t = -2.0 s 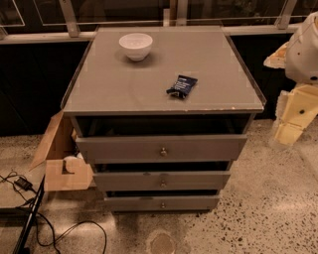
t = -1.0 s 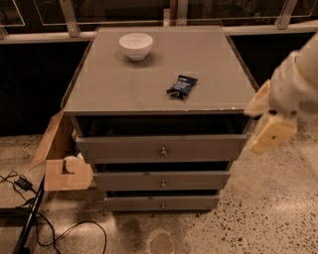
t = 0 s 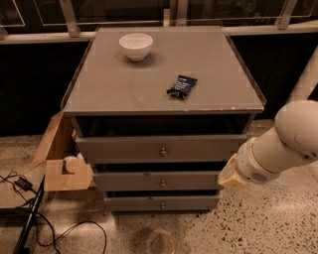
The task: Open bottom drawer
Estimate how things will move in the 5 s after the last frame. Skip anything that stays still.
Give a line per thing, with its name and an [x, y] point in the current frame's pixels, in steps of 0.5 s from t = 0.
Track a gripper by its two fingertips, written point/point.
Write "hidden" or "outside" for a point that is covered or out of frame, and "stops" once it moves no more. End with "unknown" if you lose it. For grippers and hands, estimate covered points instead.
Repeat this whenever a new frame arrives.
robot gripper with yellow fingers: [219, 179]/[219, 184] [219, 187]/[220, 192] [220, 195]/[221, 201] [216, 206]/[218, 211] [212, 213]/[214, 219] [211, 215]/[213, 221] [209, 221]/[210, 226] [204, 221]/[205, 225] [200, 220]/[201, 224] [200, 212]/[201, 234] [203, 200]/[205, 245]

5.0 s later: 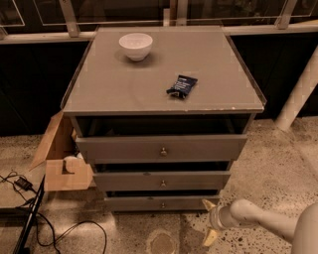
robot gripper with yellow fingers: [203, 200]/[205, 245] [204, 198]/[204, 243] [201, 195]/[201, 239] [198, 192]/[197, 235] [195, 191]/[194, 231] [193, 191]/[191, 228] [192, 191]/[189, 226] [190, 191]/[188, 228] [190, 192]/[188, 229] [189, 193]/[191, 232] [189, 195]/[195, 235]

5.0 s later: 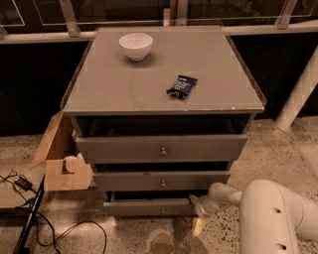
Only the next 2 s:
gray wooden drawer with metal knob: [161, 204] [161, 206] [161, 208] [161, 211] [161, 215]
robot gripper with yellow fingers: [189, 195]/[195, 235] [191, 200]/[199, 240] [194, 205]/[204, 246] [196, 213]/[210, 251] [200, 222]/[217, 252]

